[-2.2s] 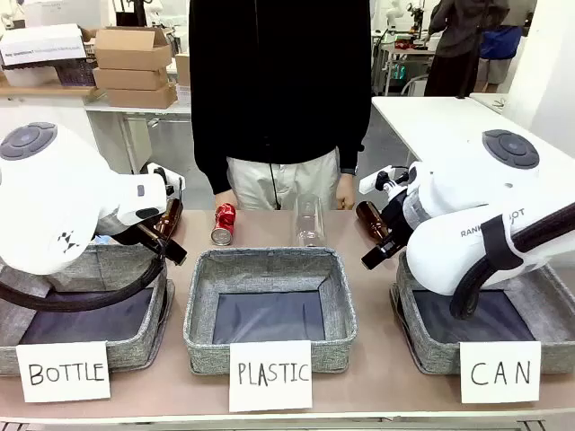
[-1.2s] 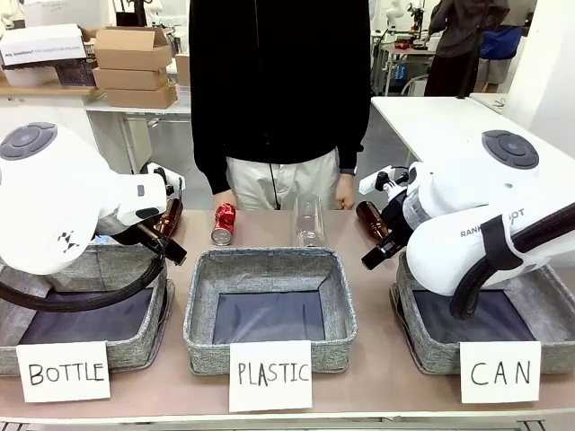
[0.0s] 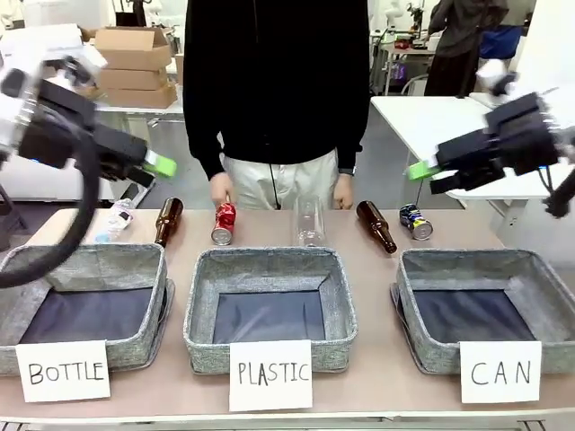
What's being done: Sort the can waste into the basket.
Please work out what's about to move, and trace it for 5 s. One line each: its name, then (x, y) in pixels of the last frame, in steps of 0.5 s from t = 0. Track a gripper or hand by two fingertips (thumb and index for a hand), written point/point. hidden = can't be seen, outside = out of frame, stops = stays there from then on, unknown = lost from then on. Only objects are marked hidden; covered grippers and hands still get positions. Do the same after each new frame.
brown glass bottle: (167, 222) (172, 212) (186, 187) (249, 14) (191, 84) (79, 289) (90, 313) (93, 314) (102, 317) stops
dark Pepsi can: (415, 222) (415, 222) (415, 222) (415, 222) (415, 222) (415, 222) (415, 222) (415, 222) (416, 222) (415, 222) (447, 200)
hand on the left: (233, 202)/(226, 207) (203, 184)/(191, 189) (197, 190)/(175, 198) (259, 27)/(244, 16) (206, 107)/(182, 105) (96, 279)/(49, 288) (126, 271)/(85, 279) (210, 145)/(203, 158) (218, 202)/(211, 209) (218, 212)/(211, 217) (224, 213)/(217, 218)
hand on the right: (335, 206)/(341, 209) (334, 206)/(341, 209) (334, 207)/(341, 210) (330, 207)/(337, 210) (331, 207)/(337, 211) (332, 206)/(337, 210) (332, 203)/(335, 208) (330, 206)/(336, 210) (324, 204)/(331, 209) (323, 205)/(330, 210) (317, 197)/(332, 211)
robot's left gripper: (173, 171)/(154, 180) (82, 96)/(114, 144) stops
robot's right gripper: (429, 190)/(410, 173) (455, 206)/(462, 159) (454, 205)/(460, 157) (436, 184)/(414, 158) (471, 201)/(435, 193) (460, 197)/(425, 191) (433, 221)/(402, 222) (430, 228)/(399, 229) (420, 233)/(409, 233) (417, 232)/(410, 233) (424, 226)/(410, 226)

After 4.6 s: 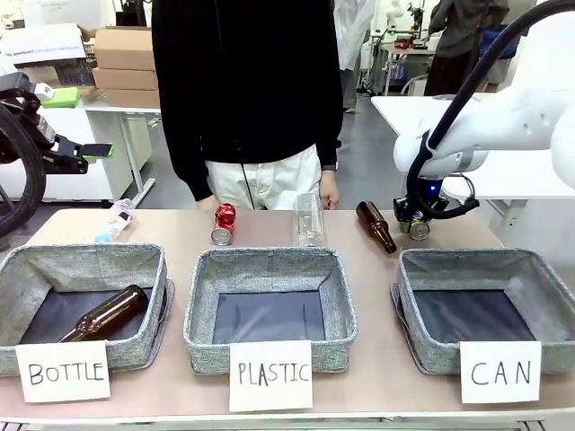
brown glass bottle: (376, 226) (376, 226) (376, 226) (376, 226) (376, 226) (376, 226) (376, 226) (376, 226) (376, 226) (373, 221) (361, 193)
dark Pepsi can: (414, 222) (455, 195) (489, 182) (493, 221) (486, 238) (464, 286) (452, 313) stops
large clear plastic bottle: (309, 224) (309, 224) (305, 211) (288, 143) (275, 79) (264, 201) (266, 305) (271, 308) stops
hand on the left: (218, 212)/(211, 217) (225, 213)/(218, 218) (231, 214)/(224, 218) (230, 213)/(223, 218) (227, 212)/(220, 218) (220, 209)/(213, 213) (215, 207)/(208, 211) (215, 209)/(208, 214) (216, 211)/(208, 217) (214, 212)/(207, 217) outside
hand on the right: (323, 205)/(330, 210) (315, 195)/(332, 211) (304, 176)/(329, 203) (290, 121)/(300, 159) (294, 64)/(270, 101) (279, 176)/(269, 203) (272, 252)/(282, 275) (297, 225)/(305, 240) (320, 207)/(326, 212) (318, 203)/(325, 207) (313, 179)/(323, 179)
robot's right gripper: (421, 232)/(406, 232) (431, 216)/(417, 216) (498, 190)/(484, 188) (490, 237)/(482, 240) (497, 236)/(485, 240) (497, 233)/(483, 239) (494, 225)/(477, 222) (494, 151)/(507, 108) (492, 157)/(501, 116) stops

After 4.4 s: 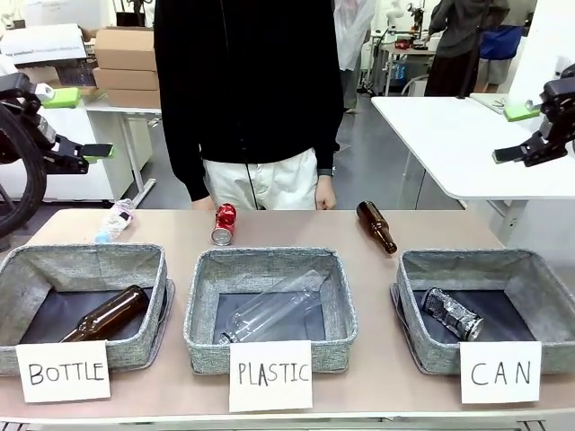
brown glass bottle: (376, 226) (364, 198) (352, 170) (340, 142) (328, 114) (316, 86) (304, 58) (289, 37) stops
red soda can: (224, 224) (224, 224) (224, 224) (224, 224) (224, 224) (224, 224) (224, 224) (225, 225) (225, 225) (227, 225) (217, 202)
hand on the right: (319, 207)/(325, 212) (314, 184)/(323, 185) (309, 161)/(321, 158) (304, 137)/(320, 131) (299, 114)/(318, 104) (294, 91)/(316, 77) (289, 68)/(314, 49) (277, 50)/(300, 27) stops
robot's left gripper: (79, 100)/(111, 147) (79, 100)/(111, 147) (142, 107)/(142, 147) (221, 146)/(194, 164) (221, 146)/(194, 164) (228, 160)/(199, 172) (232, 204)/(202, 213) (253, 213)/(223, 221) (244, 226)/(224, 230) (242, 225)/(225, 229) (238, 213)/(222, 216)

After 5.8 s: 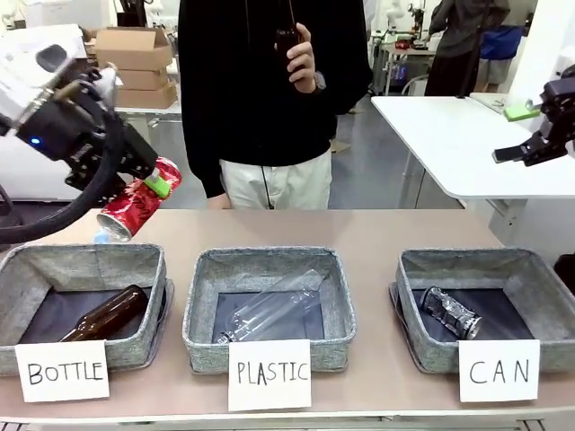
brown glass bottle: (287, 35) (287, 37) hidden (287, 33) (287, 34) (287, 35) (287, 36) (283, 31) (227, 54) (120, 128) (76, 284)
red soda can: (139, 199) (199, 191) (402, 221) (445, 261) (477, 312) (490, 333) stops
dark Pepsi can: (452, 313) (452, 313) (452, 313) (452, 313) (464, 310) (471, 305) stops
hand on the left: (229, 211)/(222, 216) (229, 211)/(222, 217) (231, 212)/(224, 217) (230, 211)/(222, 217) (229, 211)/(222, 216) (230, 210)/(223, 215) (233, 207)/(226, 212) (265, 119)/(264, 130) (230, 46)/(228, 54) (121, 115)/(90, 111) (85, 279)/(49, 284)
hand on the right: (276, 47)/(298, 24) (275, 48)/(297, 26) outside (275, 45)/(297, 22) (275, 45)/(298, 23) (276, 46)/(298, 24) (276, 48)/(298, 26) (281, 31)/(291, 27) (298, 78)/(294, 95) (316, 206)/(323, 210) (316, 205)/(323, 209)
robot's left gripper: (169, 188)/(151, 201) (221, 183)/(204, 192) (429, 220)/(409, 219) (499, 279)/(478, 272) (495, 268)/(465, 258) (492, 268)/(454, 257) (355, 153)/(316, 174) (139, 67)/(139, 128) (108, 66)/(116, 131) (114, 63)/(121, 127) (114, 63)/(120, 126)
robot's right gripper: (494, 157)/(504, 116) (551, 153)/(564, 112) outside outside outside outside outside (507, 60)/outside (510, 49)/outside stops

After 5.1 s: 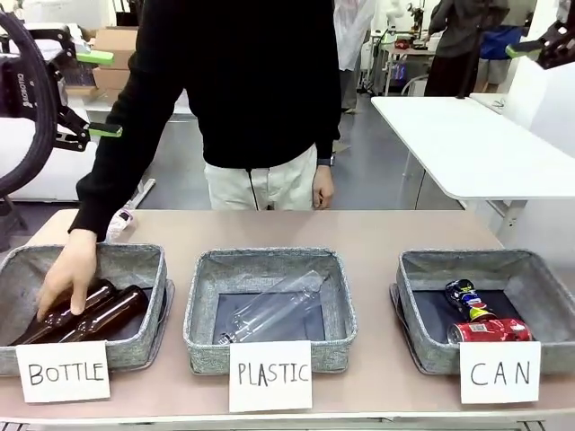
small water bottle with blue cap: (115, 222) (115, 222) (115, 222) (115, 222) (115, 221) (135, 208) (182, 175) (229, 142) (228, 210) (227, 277) (226, 304)
hand on the left: (77, 312)/(40, 319) (207, 149)/(205, 159) (217, 210)/(209, 216) (211, 205)/(204, 210) (175, 206)/(158, 207) (151, 210)/(119, 206) (199, 174)/(164, 178) (248, 139)/(208, 150) (246, 161)/(220, 171) (243, 182)/(231, 191) (233, 198)/(226, 205)

